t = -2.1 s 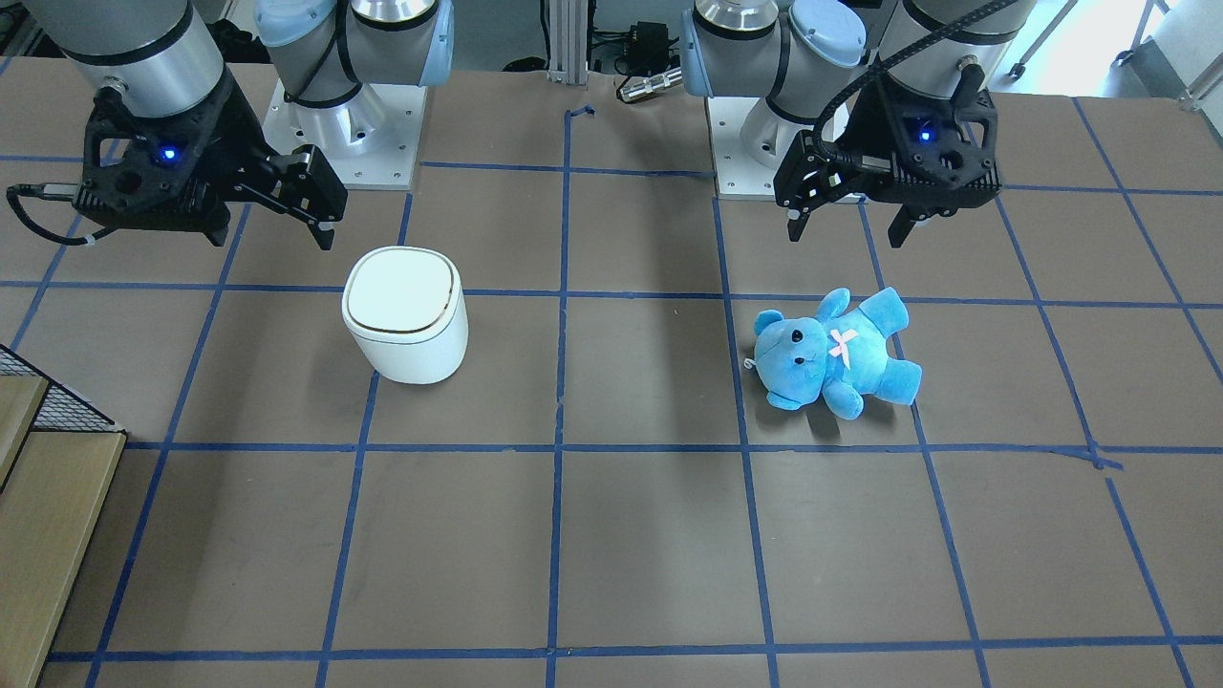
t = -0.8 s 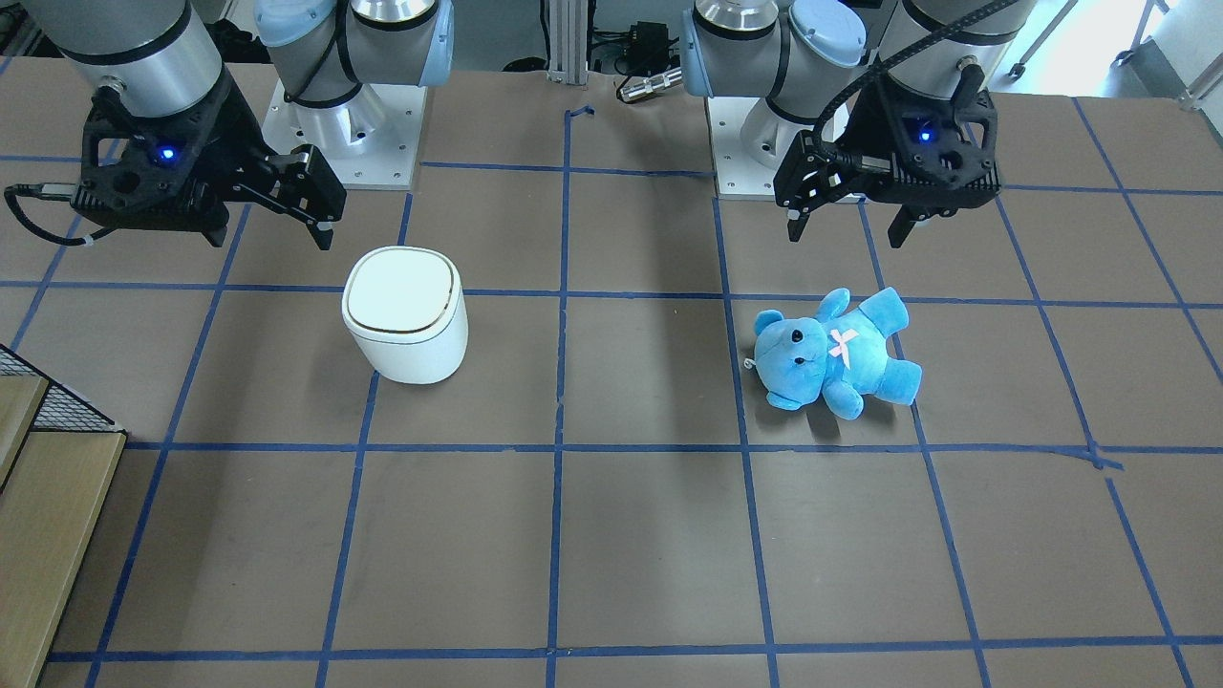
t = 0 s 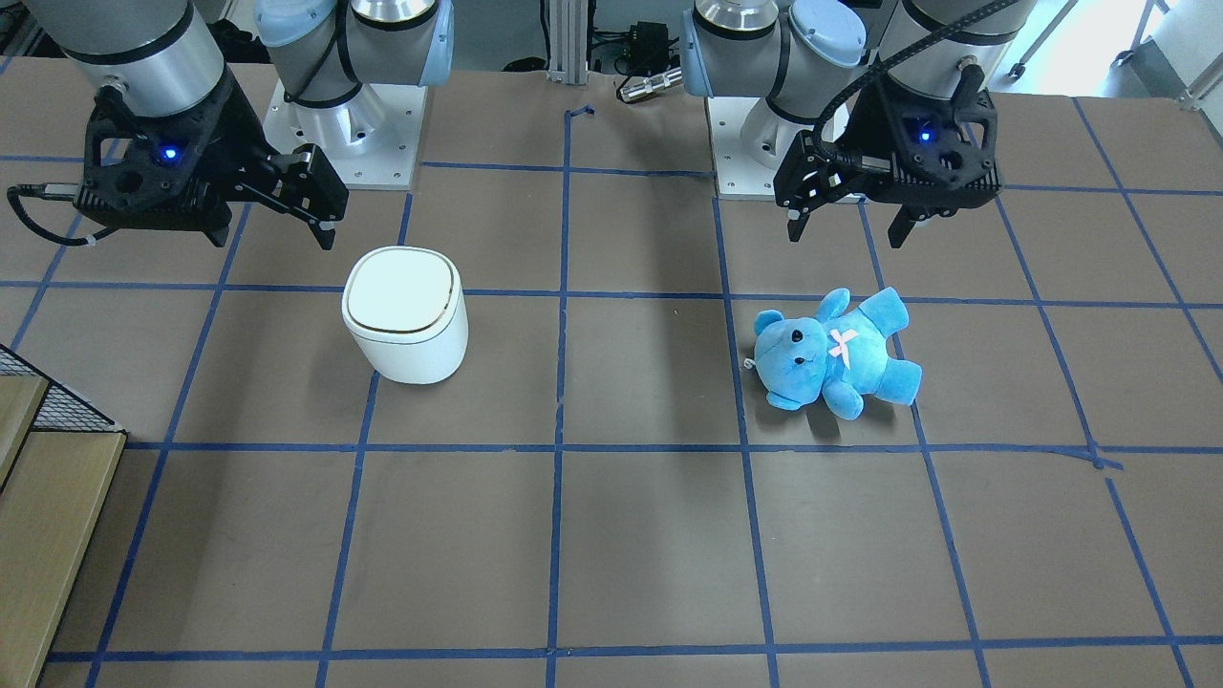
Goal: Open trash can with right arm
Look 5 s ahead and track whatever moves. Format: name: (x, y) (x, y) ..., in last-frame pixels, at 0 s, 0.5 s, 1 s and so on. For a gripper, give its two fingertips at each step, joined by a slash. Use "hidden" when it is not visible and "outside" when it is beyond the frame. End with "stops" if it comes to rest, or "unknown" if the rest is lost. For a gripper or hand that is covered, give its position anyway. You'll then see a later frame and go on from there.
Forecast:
robot's right gripper: (327, 241)/(229, 237) (330, 240)/(233, 236) (367, 243)/(289, 238) (384, 261)/(376, 260) (390, 275)/(389, 275) (376, 281)/(375, 281) (378, 277)/(378, 277) (380, 282)/(380, 282) (373, 274)/(373, 274) (354, 244)/(353, 244) (325, 227)/(325, 227)

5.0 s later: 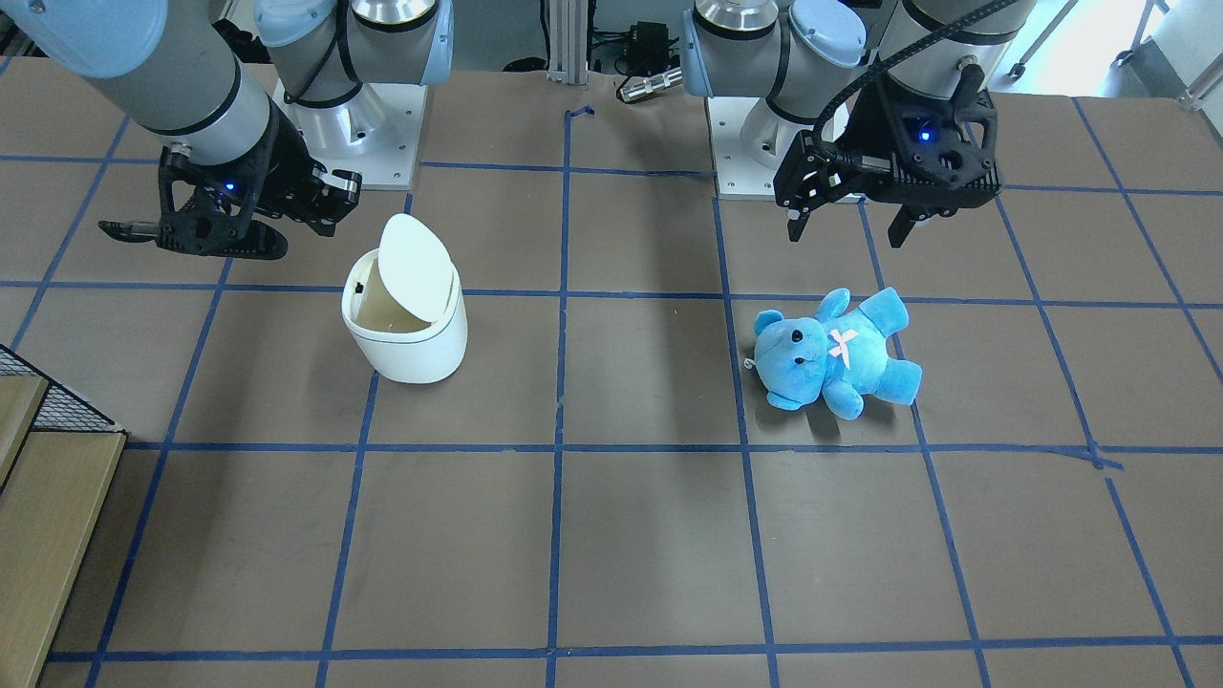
robot's right gripper: (324, 227)/(324, 227) (304, 271)/(246, 272) (297, 289)/(197, 288) (320, 289)/(220, 280) (317, 277)/(216, 267) (326, 269)/(226, 261) (335, 267)/(236, 260) (338, 267)/(240, 261) (334, 265)/(236, 259) (333, 251)/(234, 245) (331, 253)/(232, 248)

